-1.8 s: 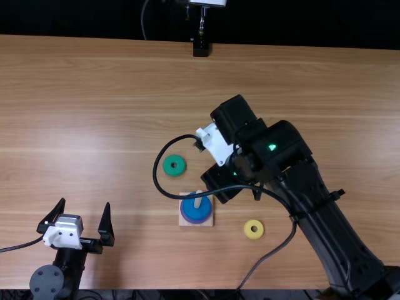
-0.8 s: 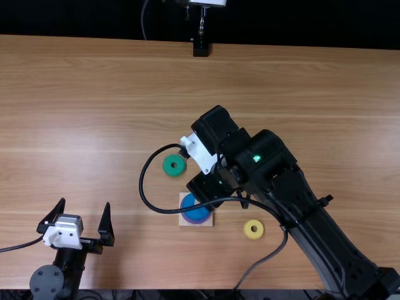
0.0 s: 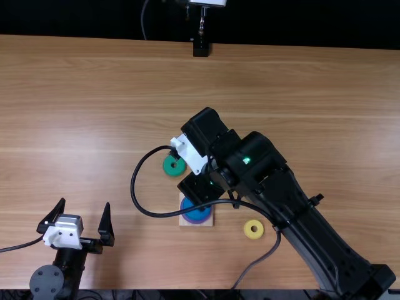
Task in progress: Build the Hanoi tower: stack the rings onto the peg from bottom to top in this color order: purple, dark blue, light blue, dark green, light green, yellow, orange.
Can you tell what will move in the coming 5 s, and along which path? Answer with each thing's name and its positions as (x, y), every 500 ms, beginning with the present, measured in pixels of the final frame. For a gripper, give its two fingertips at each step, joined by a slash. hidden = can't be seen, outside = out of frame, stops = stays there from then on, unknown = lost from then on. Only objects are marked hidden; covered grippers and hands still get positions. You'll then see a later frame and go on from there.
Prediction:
robot's right gripper: (185, 195)/(206, 173) (184, 195)/(204, 174) (182, 198)/(202, 176) (182, 201)/(202, 179) (182, 201)/(202, 179) (180, 202)/(203, 177) (177, 203)/(204, 174) (173, 182)/(201, 153) (185, 154)/(196, 144) (188, 173)/(191, 170) (182, 181)/(182, 181)

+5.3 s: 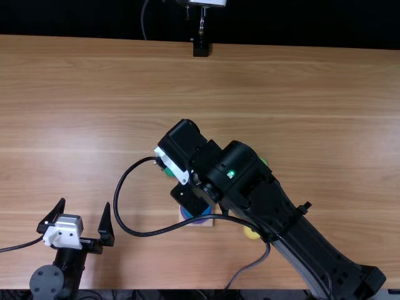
light blue ring: (199, 195) (199, 195) (199, 195) (199, 195) (199, 197) (197, 201) (196, 204) stops
robot's right gripper: (189, 189)/(189, 189) (205, 177)/(205, 177) (207, 176)/(208, 175) (208, 176)/(208, 176) (204, 179)/(205, 178) (201, 185)/(202, 184) (204, 189)/(204, 189) (196, 196)/(210, 181) (176, 176)/(202, 151) (228, 104)/(269, 86) (291, 141)/(339, 132)

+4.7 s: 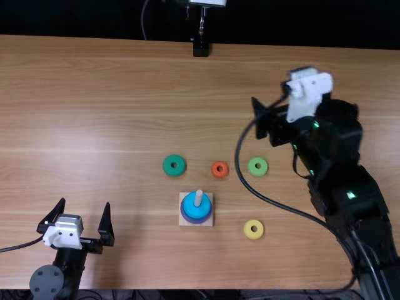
robot's left gripper: (67, 199)/(109, 203) (67, 199)/(109, 203) (67, 199)/(109, 203) (67, 199)/(109, 203) (67, 199)/(109, 203) (67, 199)/(109, 203) (67, 199)/(109, 203) (67, 198)/(109, 203) (56, 180)/(104, 188) (94, 139)/(140, 155) (137, 131)/(174, 148)
robot's right gripper: (252, 97)/(298, 82) (294, 164)/(341, 157) (291, 198)/(336, 195) (290, 202)/(334, 200) stops

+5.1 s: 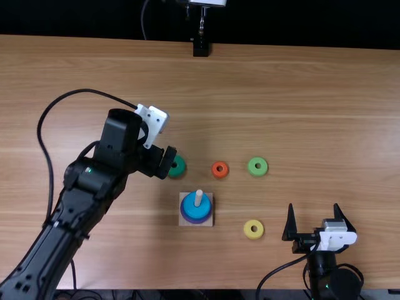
robot's left gripper: (138, 131)/(174, 150) (147, 146)/(178, 167) (153, 149)/(182, 170) (158, 152)/(186, 173) (159, 156)/(187, 177) (161, 157)/(188, 178) (166, 162)/(183, 176) (162, 163)/(180, 177) (151, 163)/(173, 177) (160, 172)/(184, 188) (175, 181)/(198, 198)

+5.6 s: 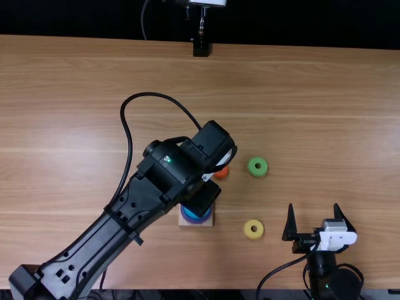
robot's left gripper: (181, 184)/(204, 200) (186, 182)/(210, 198) (187, 182)/(210, 198) (187, 183)/(210, 199) (187, 184)/(210, 199) (184, 189)/(207, 204) (181, 186)/(211, 206) (192, 127)/(231, 147) (79, 121)/(129, 128) (51, 178)/(97, 179) (68, 200)/(108, 202)

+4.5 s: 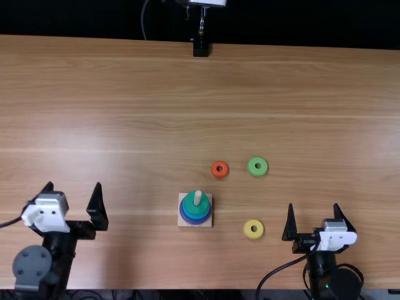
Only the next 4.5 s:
robot's left gripper: (53, 182)/(99, 182) (68, 200)/(109, 203) (73, 199)/(113, 205) stops
robot's right gripper: (291, 203)/(334, 203) (291, 203)/(334, 203) (291, 203)/(334, 203) (291, 203)/(334, 203) (291, 203)/(334, 203) (291, 203)/(334, 203) (291, 203)/(334, 203) (326, 186)/(382, 187) (294, 135)/(343, 130) (247, 160)/(285, 147)

